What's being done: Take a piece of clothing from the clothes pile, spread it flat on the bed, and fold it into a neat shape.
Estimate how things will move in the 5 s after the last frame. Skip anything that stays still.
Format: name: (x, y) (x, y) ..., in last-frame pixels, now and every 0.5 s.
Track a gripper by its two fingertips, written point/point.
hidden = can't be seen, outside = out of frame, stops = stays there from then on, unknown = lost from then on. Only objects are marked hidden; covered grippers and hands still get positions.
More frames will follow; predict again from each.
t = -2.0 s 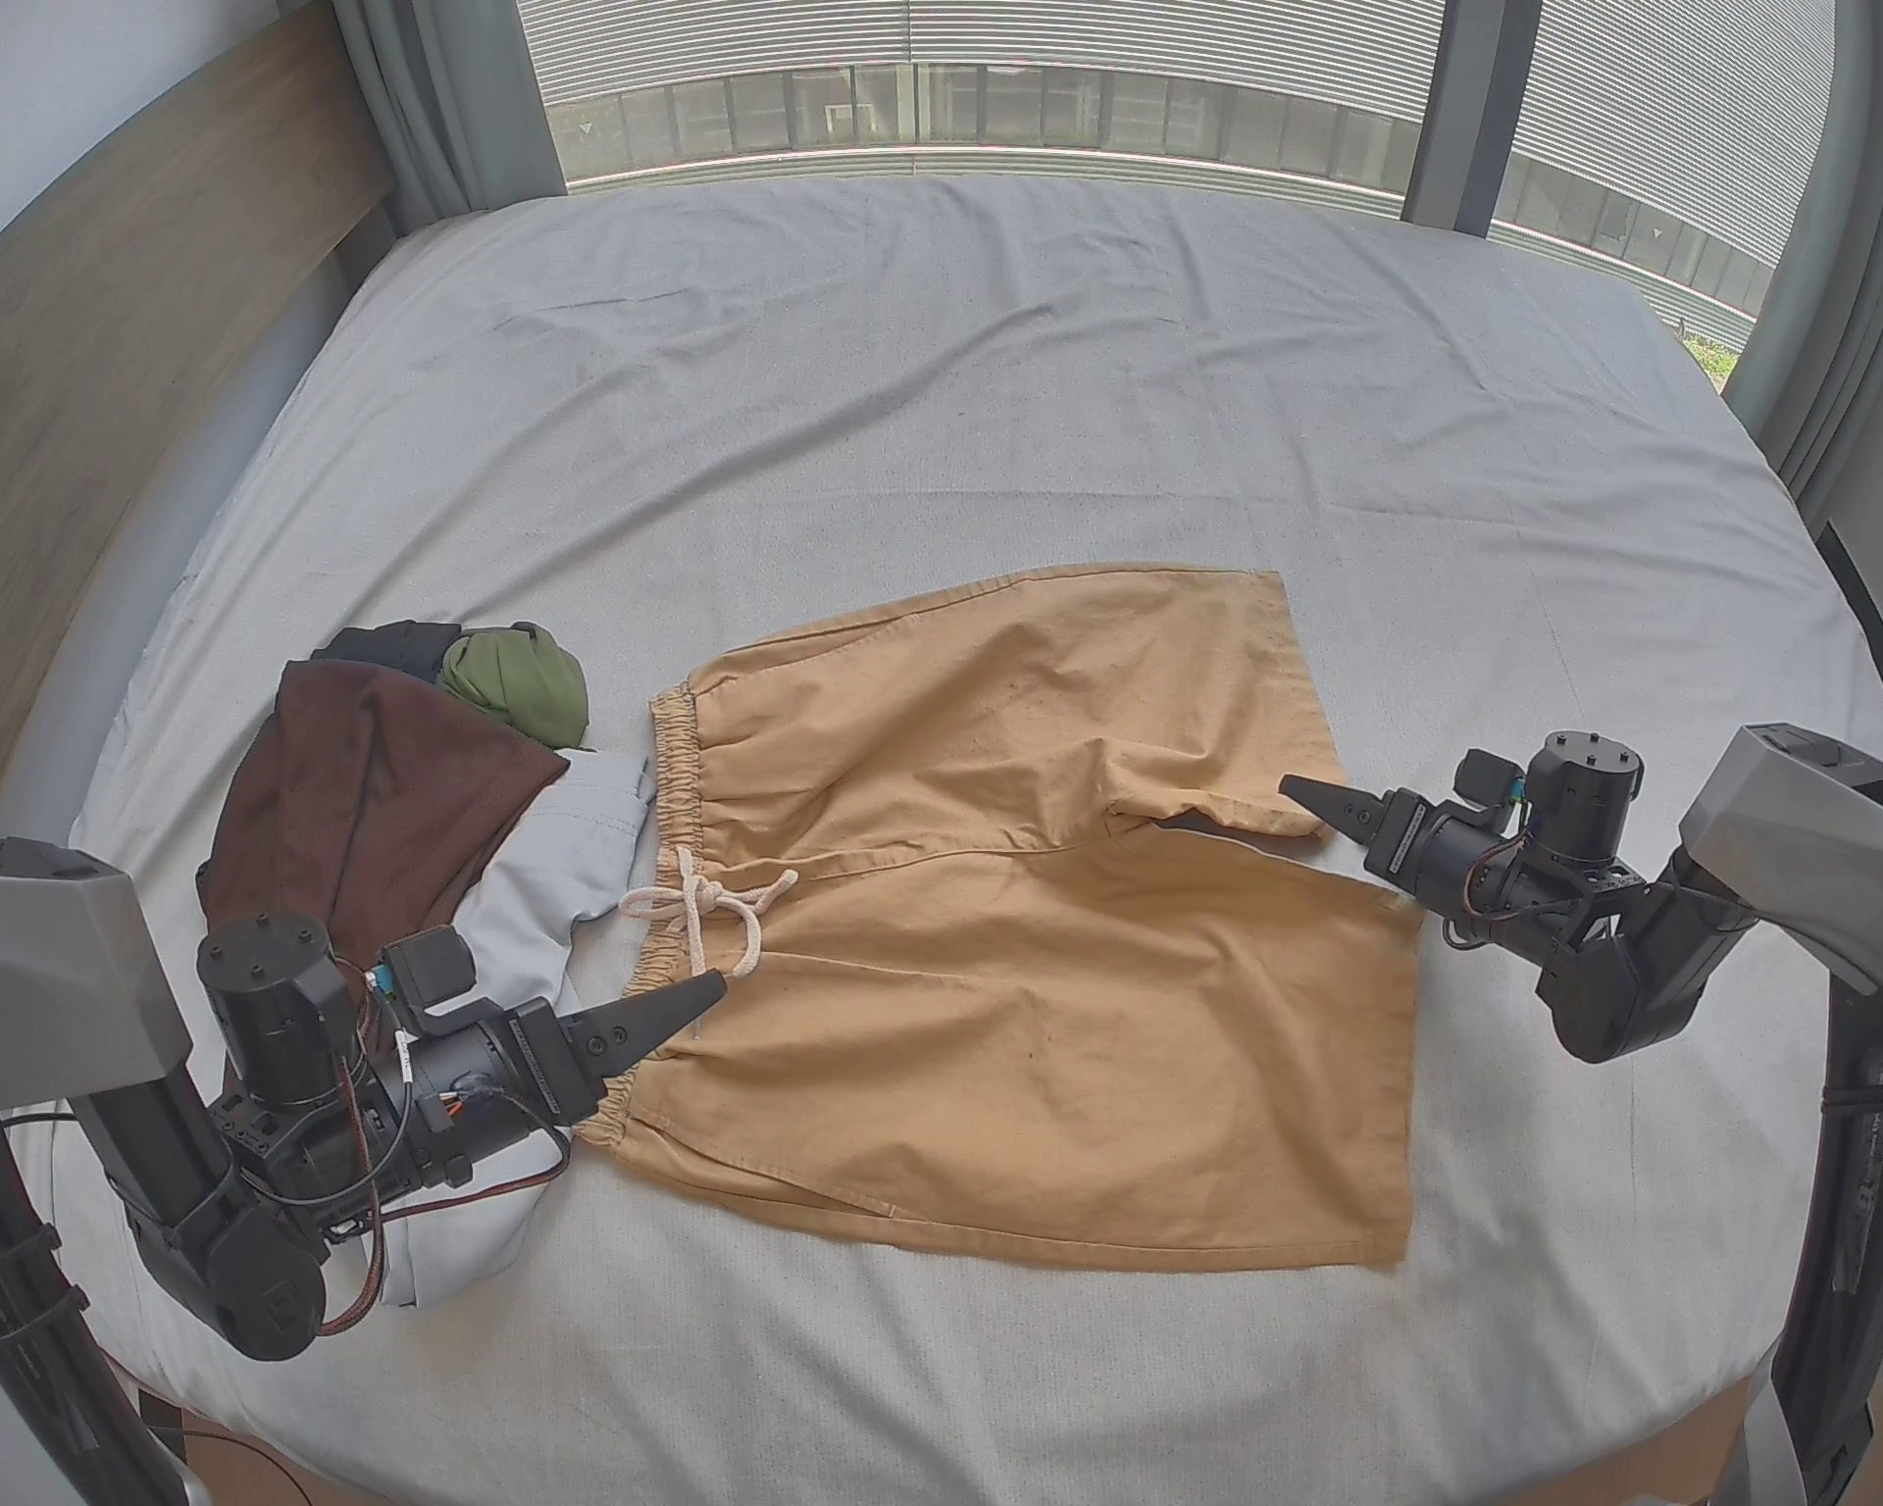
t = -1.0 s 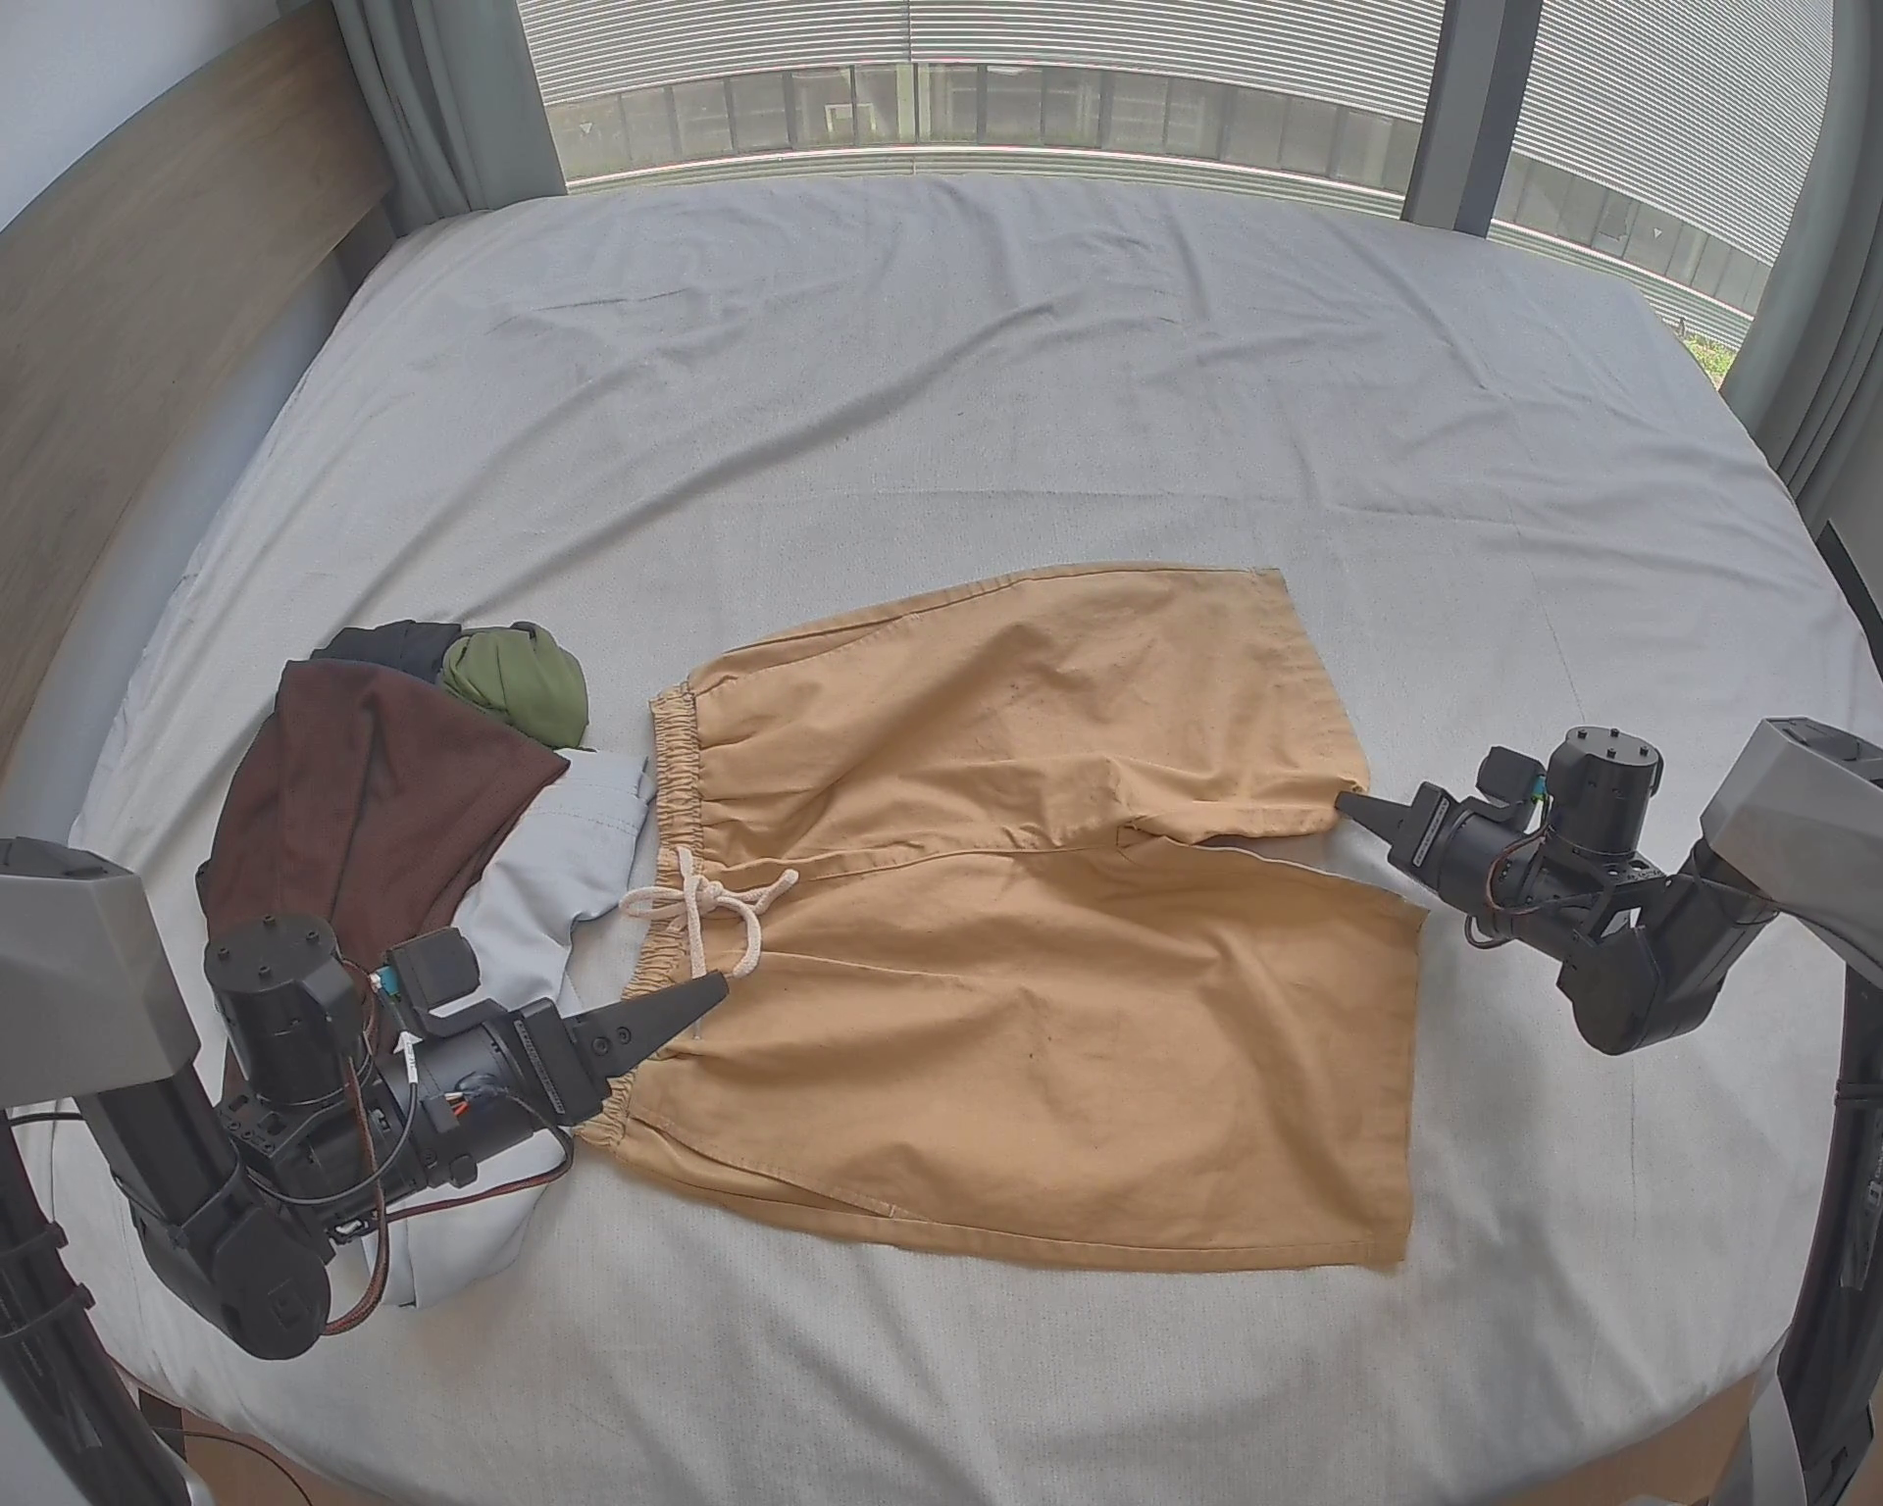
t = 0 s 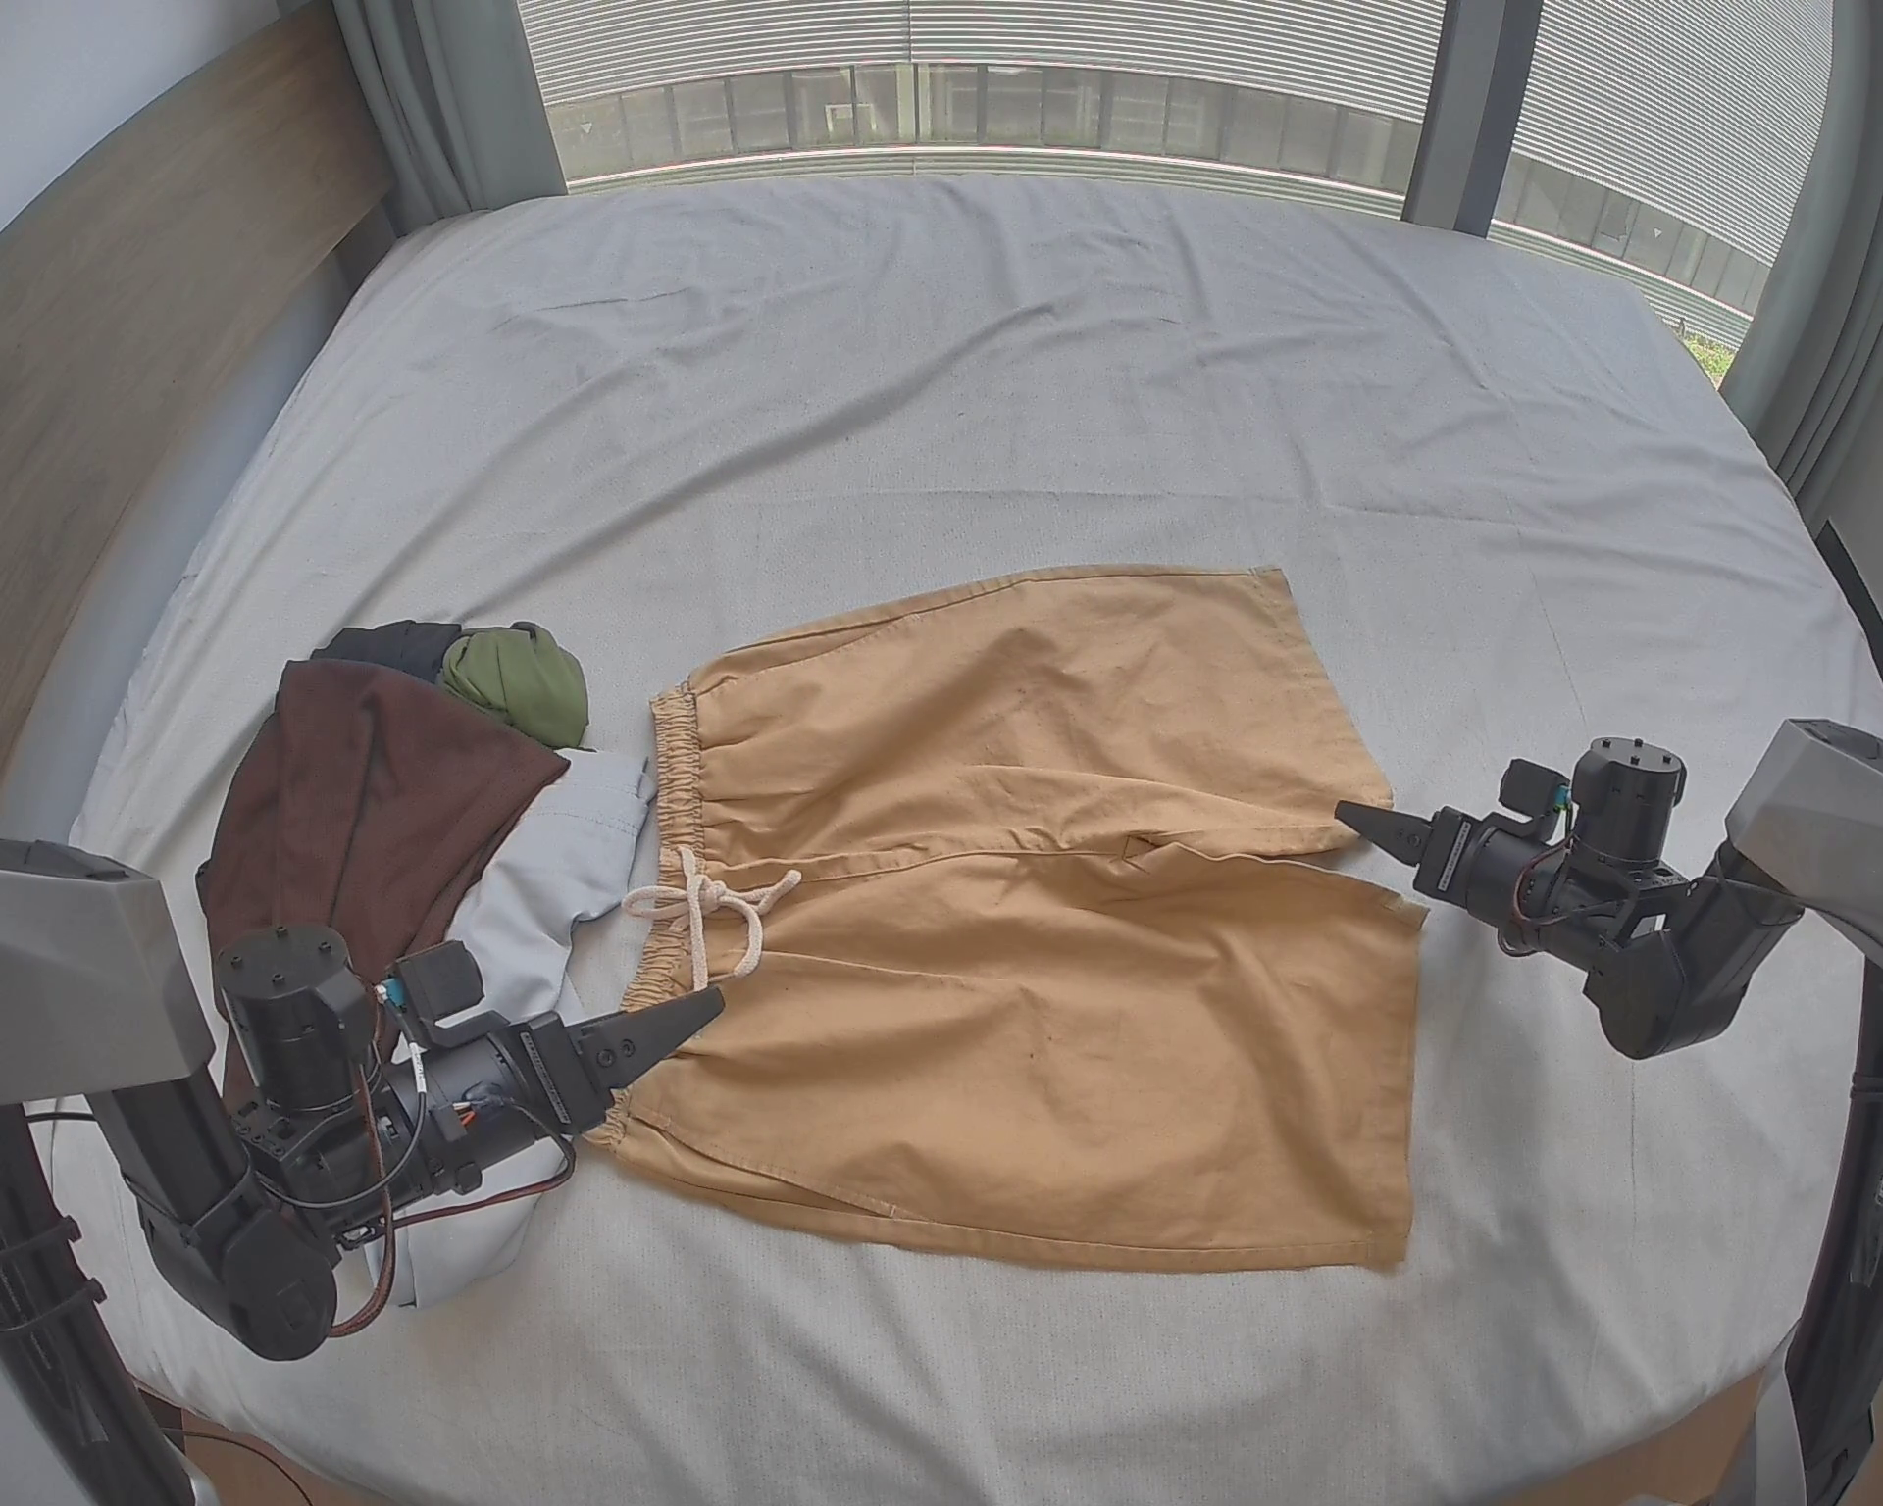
robot's left gripper: (627, 1014)/(715, 997) (591, 1054)/(679, 1032) (560, 1119)/(651, 1099) (577, 1128)/(667, 1108) (589, 1122)/(672, 1104) (626, 1117)/(633, 1116) (629, 1118)/(636, 1116) (630, 1117)/(637, 1116) (630, 1118)/(638, 1116) (635, 1121)/(642, 1119) (638, 1154)/(645, 1152)
robot's right gripper: (1348, 801)/(1409, 824) (1387, 834)/(1460, 849) (1399, 819)/(1472, 830) (1391, 832)/(1465, 842) (1388, 841)/(1462, 851) (1388, 882)/(1463, 887) (1371, 1080)/(1456, 1049) (1339, 1239)/(1426, 1194) (1323, 1270)/(1408, 1223) (1360, 1235)/(1366, 1233) (1366, 1254)/(1371, 1251)

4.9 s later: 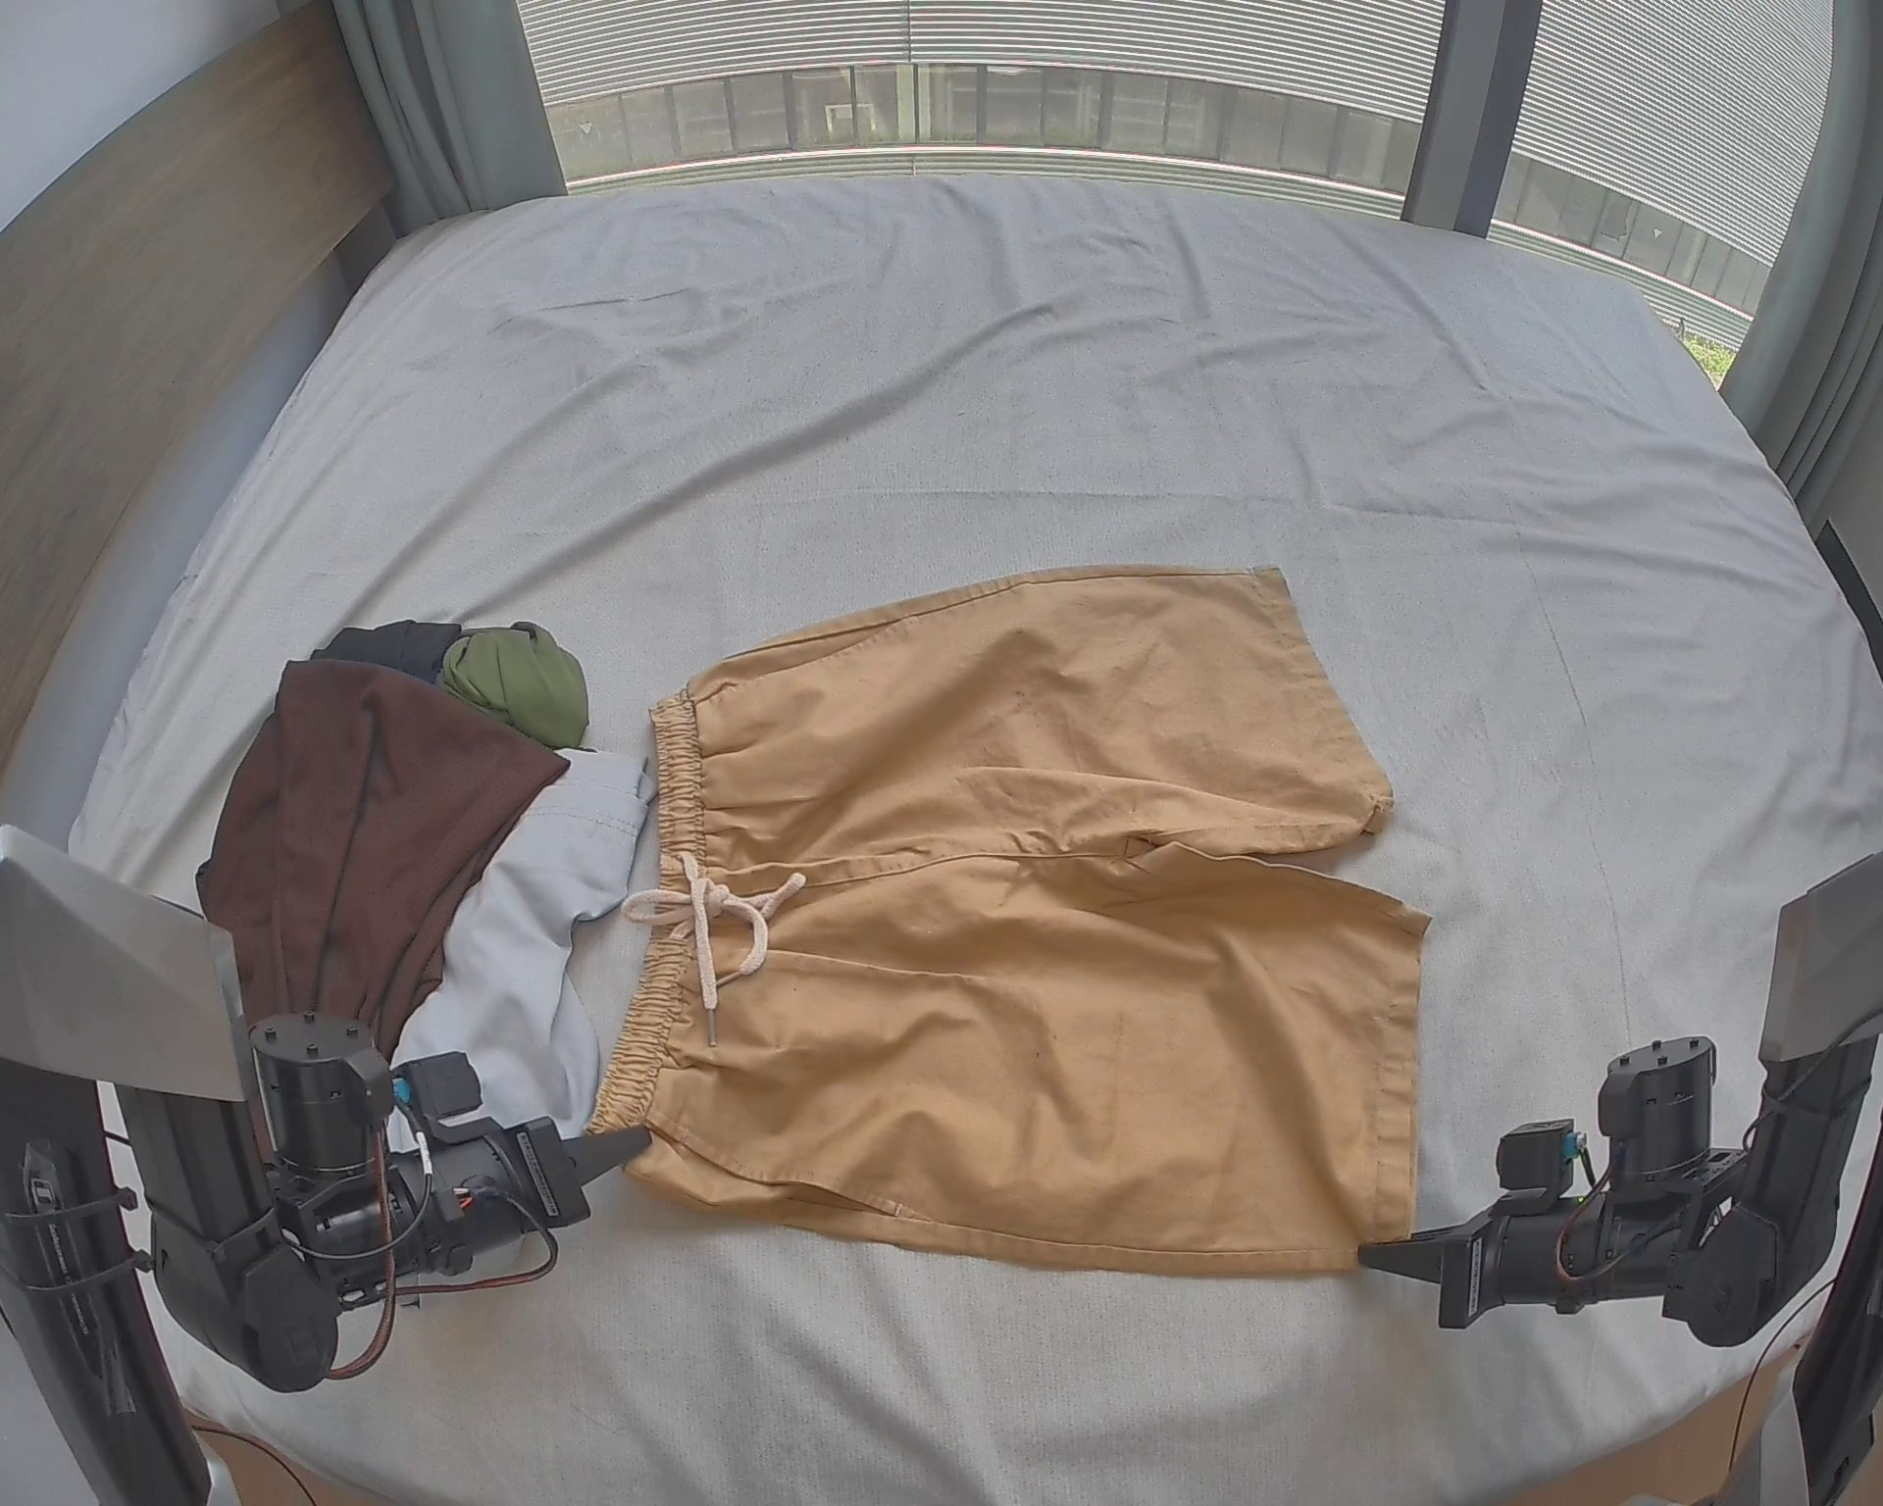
tan drawstring shorts: (1041, 932) (1039, 968) (1039, 965) (1036, 929) (1033, 894) (1030, 859) (1057, 825) (1056, 803) (1061, 776) (1057, 760) (1050, 747)
robot's left gripper: (637, 1135)/(644, 1134) (627, 1204)/(634, 1203) (624, 1182)/(631, 1182) (620, 1093)/(627, 1093) (619, 1028)/(626, 1027) (612, 979)/(619, 977) (626, 914)/(633, 910) (626, 854)/(632, 850) (636, 788)/(642, 783) (630, 765)/(636, 759) (632, 762)/(638, 756)
robot's right gripper: (1365, 1247)/(1369, 1244) (1371, 1286)/(1376, 1283) (1372, 1244)/(1376, 1241) (1380, 1139)/(1385, 1135) (1391, 1005)/(1395, 1003) (1411, 887)/(1415, 886) (1419, 780)/(1423, 781) (1411, 694)/(1415, 696) (1418, 607)/(1422, 608) (1399, 552)/(1402, 554) (1364, 518)/(1368, 520)

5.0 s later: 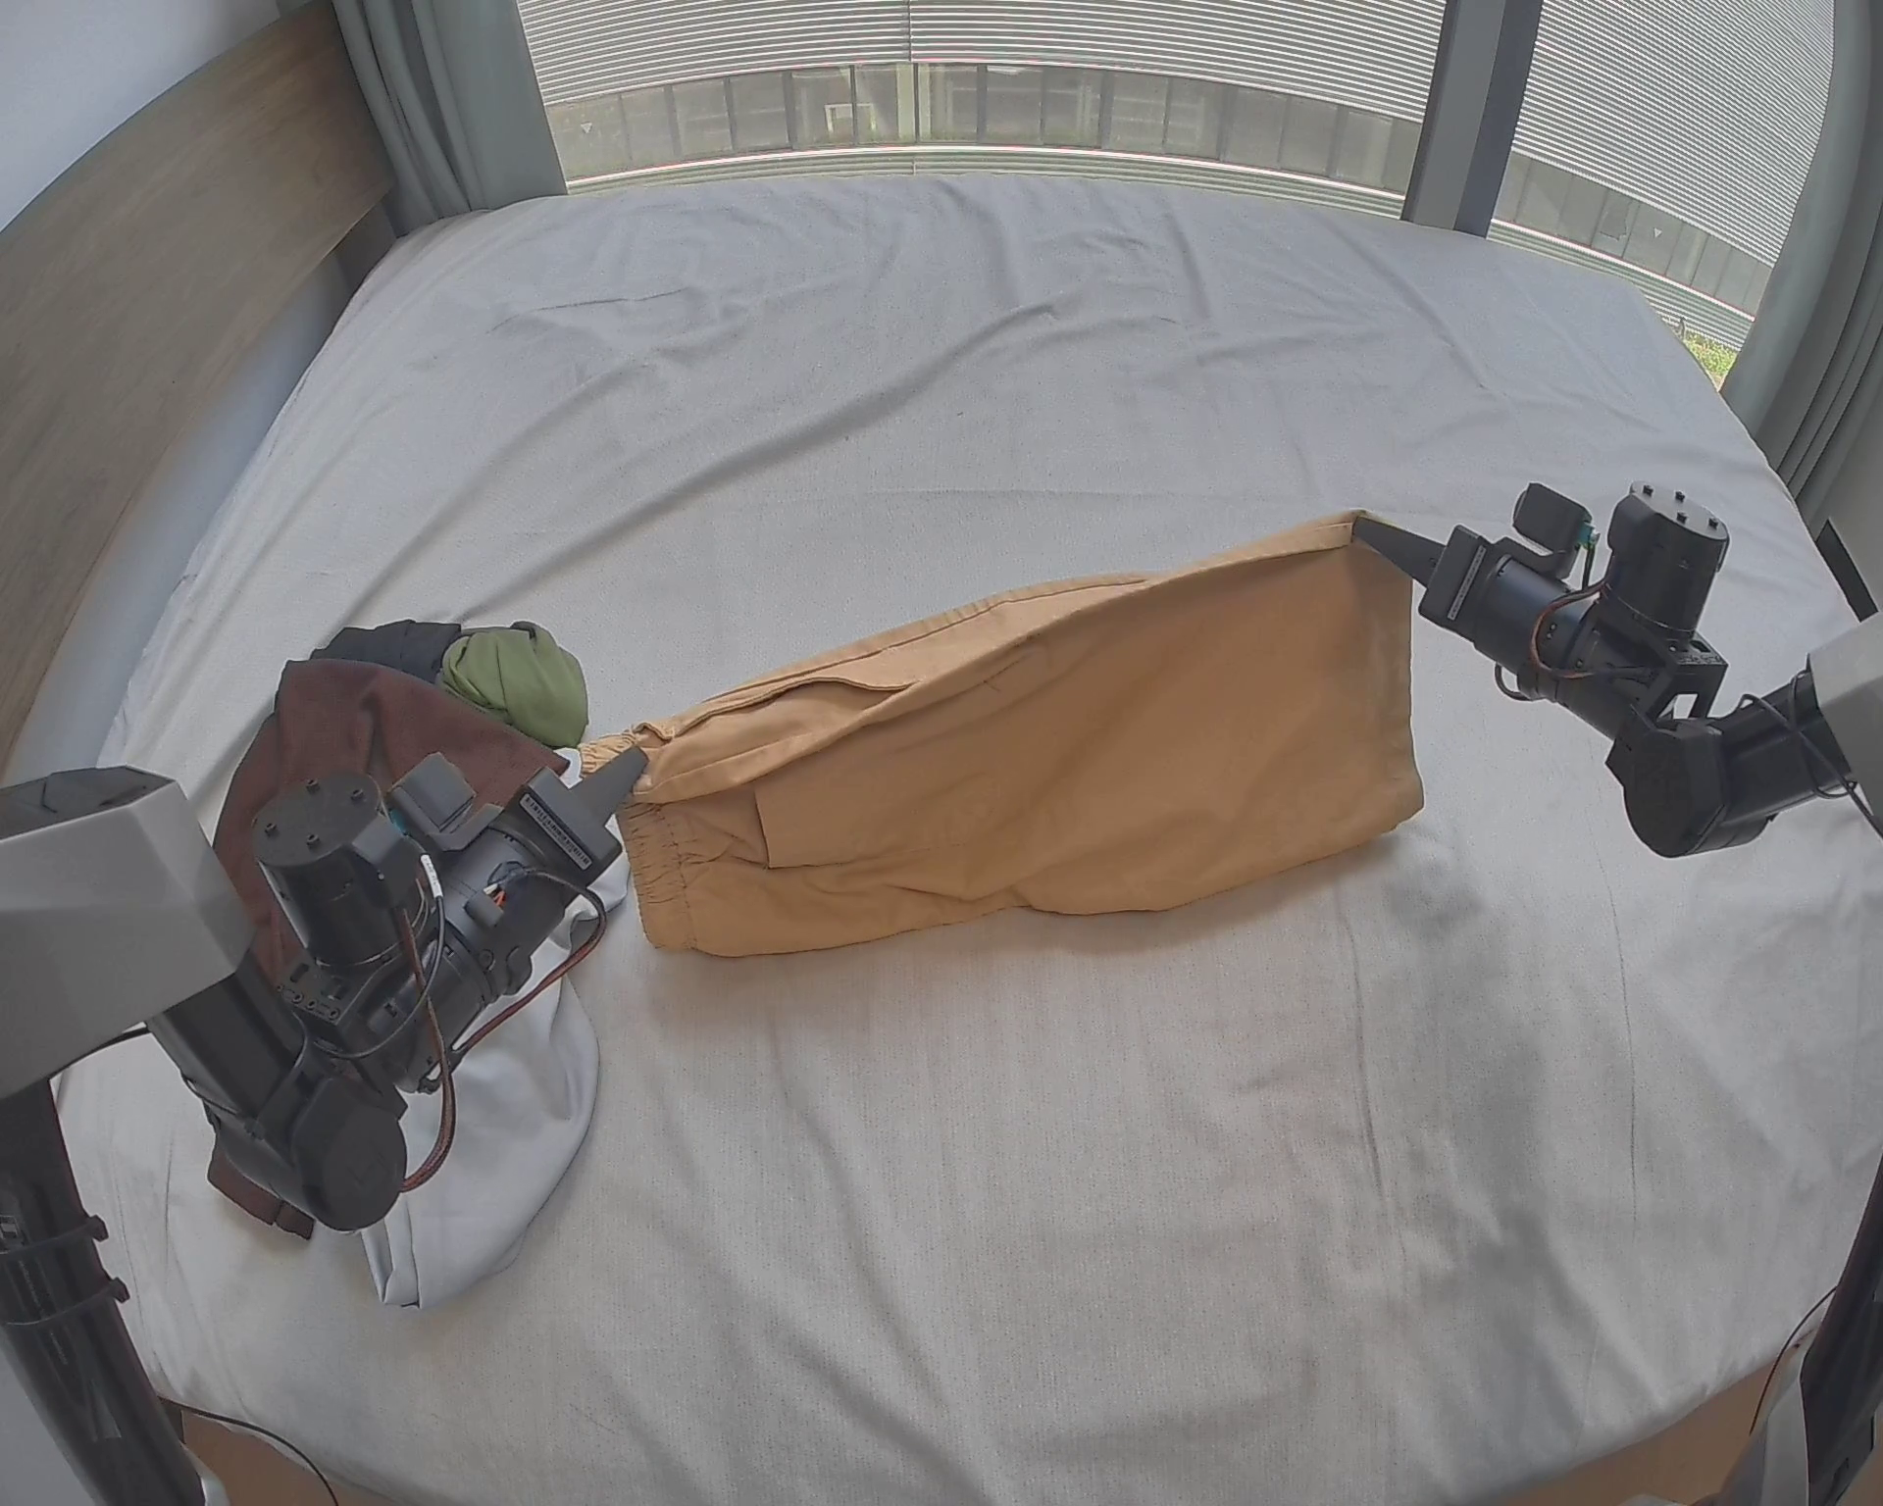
tan drawstring shorts: (1050, 747) (1039, 756) (1027, 764) stops
robot's left gripper: (632, 762)/(638, 756) (627, 766)/(633, 760) (609, 783)/(637, 755) (580, 774)/(655, 696) (595, 784)/(676, 709) (607, 796)/(698, 730) (606, 815)/(702, 756) stops
robot's right gripper: (1364, 518)/(1368, 520) (1316, 524)/(1319, 526) (1300, 534)/(1313, 540) (1248, 544)/(1318, 572) (1138, 648)/(1222, 658) (1082, 805)/(1193, 799) (1103, 864)/(1217, 859) (1130, 875)/(1236, 892) (1113, 829)/(1211, 861) (1085, 765)/(1180, 807) (1116, 774)/(1163, 795)

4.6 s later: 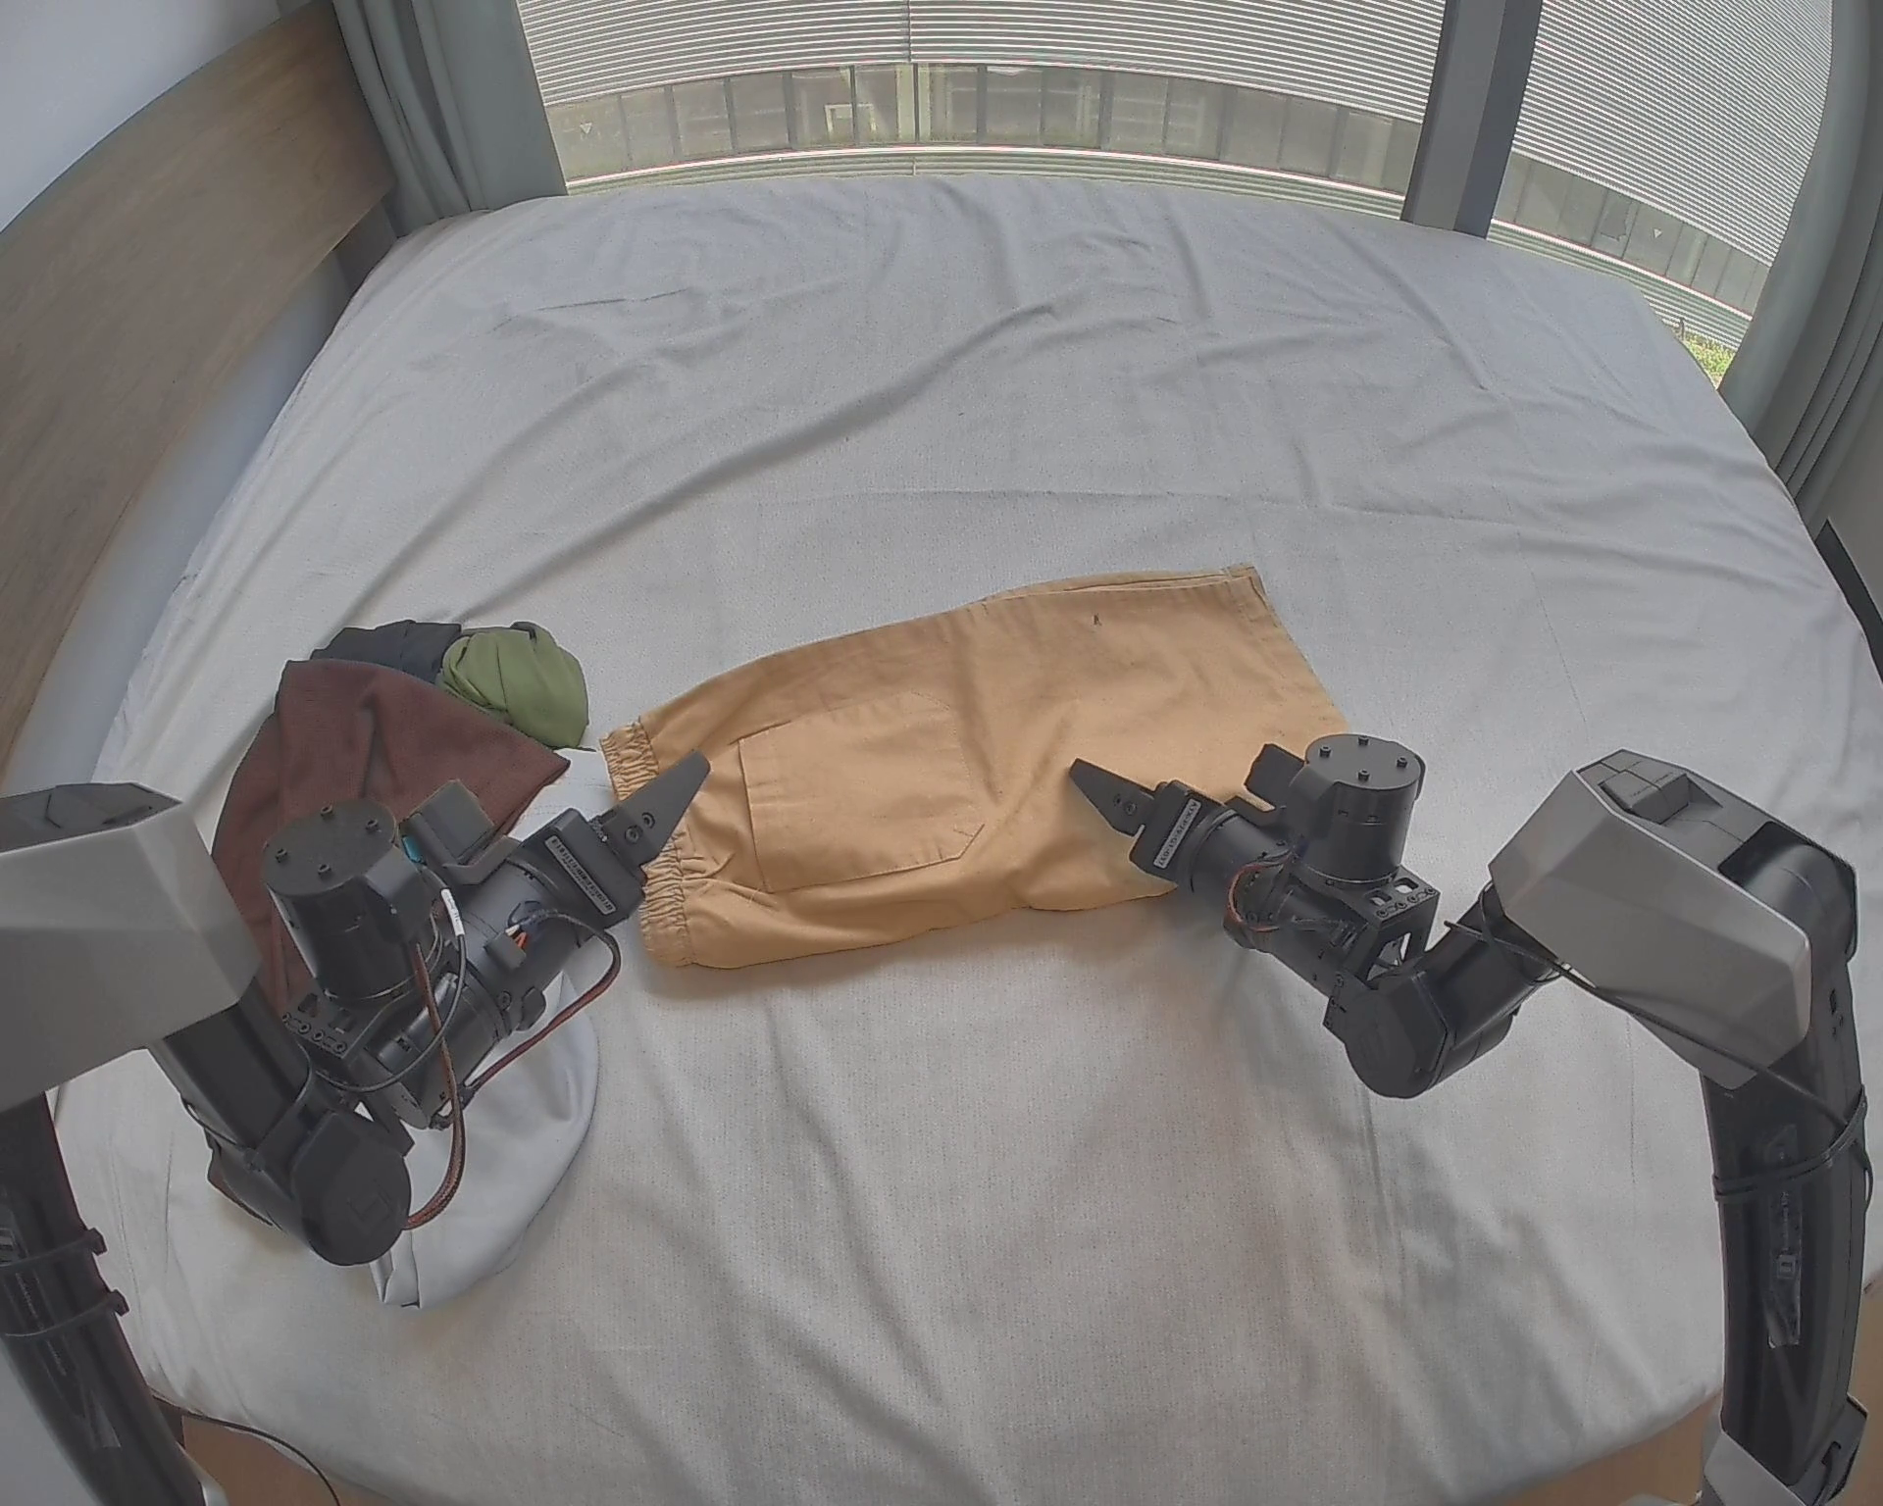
tan drawstring shorts: (1018, 771) (1027, 779) (1036, 788) (1085, 859) (1113, 909) (1112, 926) stops
robot's left gripper: (602, 821)/(697, 762) (598, 817)/(692, 757) (587, 819)/(680, 758) (584, 815)/(676, 754) (587, 819)/(680, 758) (608, 846)/(702, 790) (630, 882)/(727, 830) (662, 935)/(762, 889) (691, 987)/(792, 944) (731, 1040)/(830, 992) (781, 1060)/(873, 1001)
robot's right gripper: (1082, 764)/(1176, 806) (1131, 784)/(1147, 791) (1149, 824)/(1163, 827) (1220, 912)/(1235, 913) (1271, 986)/(1286, 987) (1207, 1068)/(1313, 1062) (1088, 1266)/(1203, 1212) (1014, 1094)/(1128, 1038) (1103, 856)/(1207, 839) (1138, 825)/(1237, 813) (1136, 825)/(1236, 811)

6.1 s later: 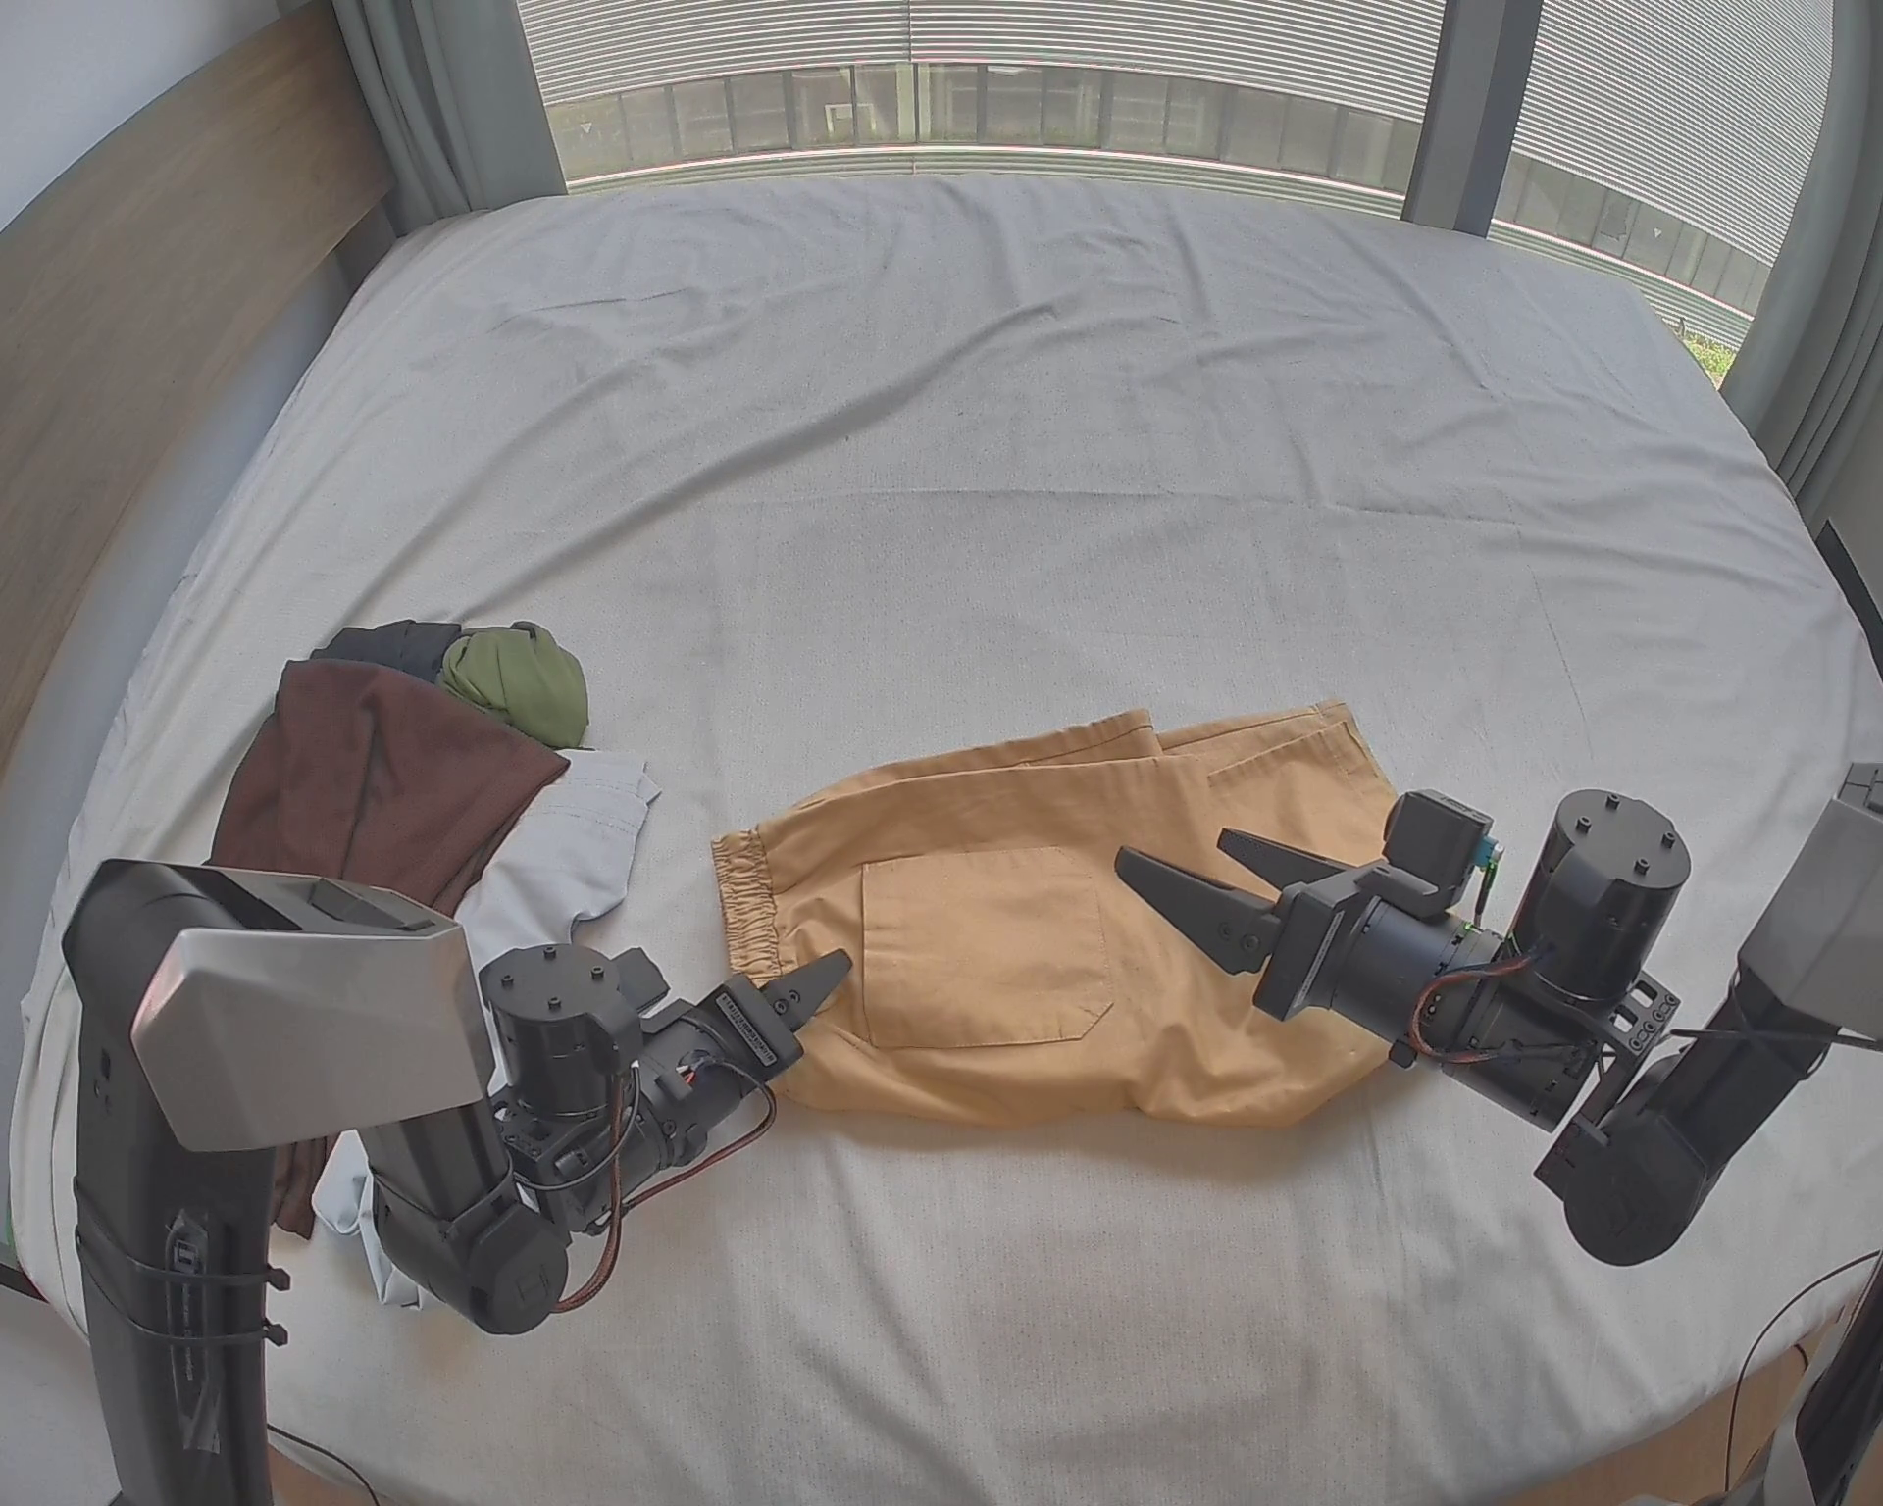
tan drawstring shorts: (1112, 930) (1093, 930) (1042, 932) (1012, 932) (989, 932) (967, 932) (1003, 928) (1055, 922) (1102, 920) (1133, 925) (1150, 933)
robot's left gripper: (780, 1004)/(845, 957) (779, 976)/(792, 967) (675, 968)/(687, 958) (669, 965)/(681, 954) (614, 946)/(626, 936) (579, 941)/(591, 932) (695, 905)/(709, 896) (819, 861)/(835, 854) (966, 838)/(984, 831) (1073, 868)/(1091, 864) (1157, 889)/(1176, 885)
robot's right gripper: (1128, 846)/(1229, 828) (1130, 850)/(1231, 833) (1158, 834)/(1257, 823) (1170, 834)/(1268, 826) (1166, 840)/(1263, 831) (1167, 840)/(1264, 831) (1225, 779)/(1319, 780) (1301, 711)/(1386, 720) (1339, 670)/(1420, 684) (1357, 650)/(1437, 668) (1368, 636)/(1447, 657)

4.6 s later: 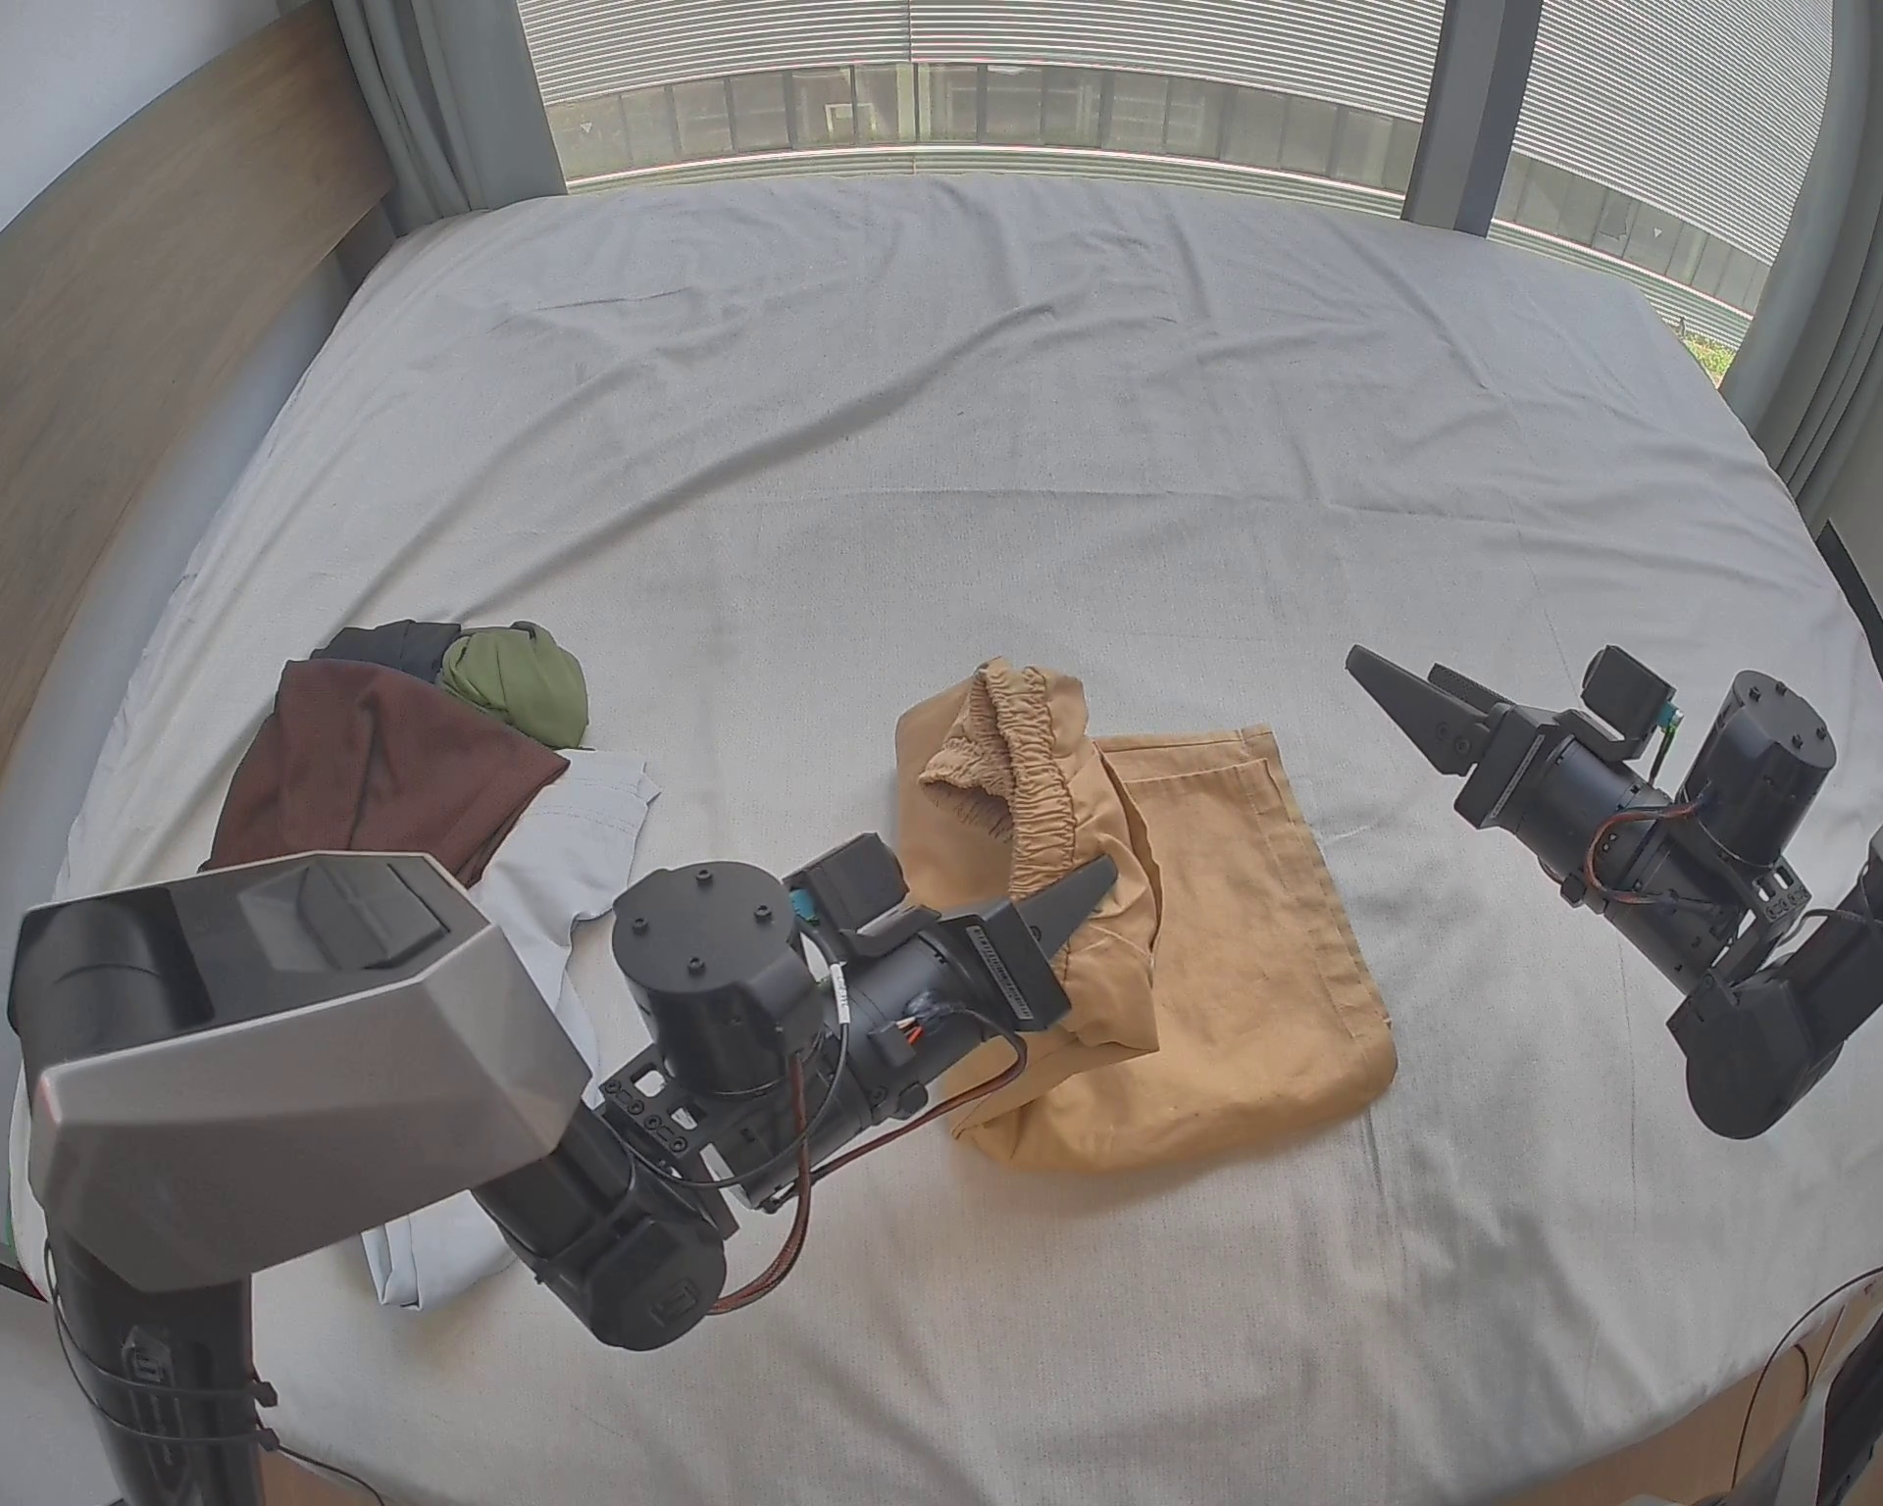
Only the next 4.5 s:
tan drawstring shorts: (1139, 926) (1153, 935) (1159, 944) stops
robot's left gripper: (1089, 869)/(1107, 865) (1175, 894)/(1194, 891) (1207, 900)/(1225, 897) (1166, 898)/(1293, 873) (1070, 909)/(1198, 886) (834, 885)/(953, 873) (694, 935)/(819, 977) (644, 969)/(761, 1020) (645, 977)/(763, 1029) (649, 988)/(766, 1042)
robot's right gripper: (1361, 646)/(1440, 665) (1369, 637)/(1447, 657) (1377, 635)/(1454, 656) (1380, 635)/(1457, 657) (1372, 658)/(1450, 677) (1319, 750)/(1401, 757) (1315, 951)/(1411, 935) (1354, 962)/(1446, 963) (1317, 989)/(1396, 1016) (1290, 988)/(1353, 1033)

